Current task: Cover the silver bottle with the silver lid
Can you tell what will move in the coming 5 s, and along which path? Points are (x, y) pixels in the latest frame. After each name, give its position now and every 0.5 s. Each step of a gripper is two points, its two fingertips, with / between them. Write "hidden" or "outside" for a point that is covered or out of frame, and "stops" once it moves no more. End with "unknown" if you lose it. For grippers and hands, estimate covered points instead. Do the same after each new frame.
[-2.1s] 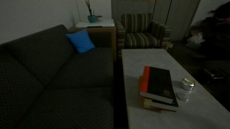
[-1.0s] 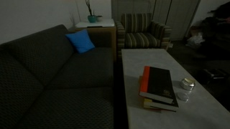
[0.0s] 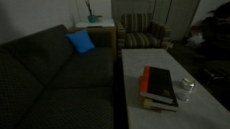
gripper: outside outside outside outside outside outside outside/(228, 70) (229, 69)/(219, 70) (213, 89)/(200, 90) (209, 95)/(196, 97) (202, 95)/(188, 96)

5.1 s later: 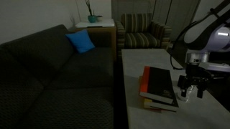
gripper: (199, 97)/(185, 97) (197, 104)/(183, 101) (193, 99)/(178, 96) (195, 101)/(178, 97) (195, 99)/(179, 95) (198, 97)/(181, 93) (196, 94)/(181, 92) (198, 95)/(184, 95) (197, 95)/(183, 94) (192, 92)/(179, 94) (194, 93)/(181, 96)

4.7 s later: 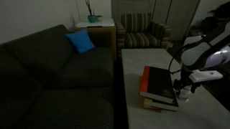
round silver lid: (183, 96) (183, 96) (183, 96) (183, 96) (183, 96) (183, 96) (184, 95) (184, 95) (186, 98) stops
gripper: (191, 92)/(179, 95) (195, 93)/(182, 96) (195, 94)/(182, 96) (194, 94)/(181, 96) (194, 97)/(180, 100) (192, 91)/(179, 95) (183, 84)/(173, 89) (185, 92)/(175, 97) (187, 95)/(176, 99) (188, 95)/(176, 98) (192, 96)/(178, 97)

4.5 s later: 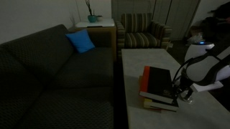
gripper: (188, 95)/(176, 98) (192, 96)/(178, 98) (194, 96)/(179, 97) (192, 95)/(178, 96) (193, 93)/(179, 95) (198, 95)/(183, 97) (195, 94)/(181, 96) (192, 93)/(179, 94) (194, 97)/(180, 98) (194, 99)/(180, 98) (192, 99)/(181, 98)

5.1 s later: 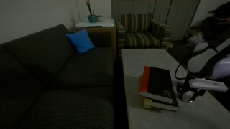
round silver lid: (188, 97) (190, 98) (192, 99) (195, 99) (202, 92) (200, 89) (199, 85) (194, 82) (198, 81) (198, 78) (193, 77)
gripper: (192, 100)/(181, 98) (192, 100)/(181, 98) (195, 100)/(183, 99) (201, 101)/(188, 100) (207, 94)/(193, 94) (207, 85)/(194, 86) (206, 83)/(194, 84) (197, 81)/(187, 84) (204, 81)/(195, 84) (202, 78)/(192, 79) (198, 77)/(188, 76)

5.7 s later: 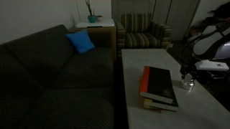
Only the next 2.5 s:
round silver lid: (188, 78) (188, 78) (188, 79) (191, 82) (194, 84) (196, 86)
small silver bottle: (187, 84) (188, 84) (188, 84) (191, 86) (194, 88) (196, 90)
gripper: (193, 79)/(183, 78) (193, 78)/(183, 78) (193, 79)/(184, 78) (199, 82)/(188, 81) (202, 86)/(191, 85) (210, 90)/(192, 87)

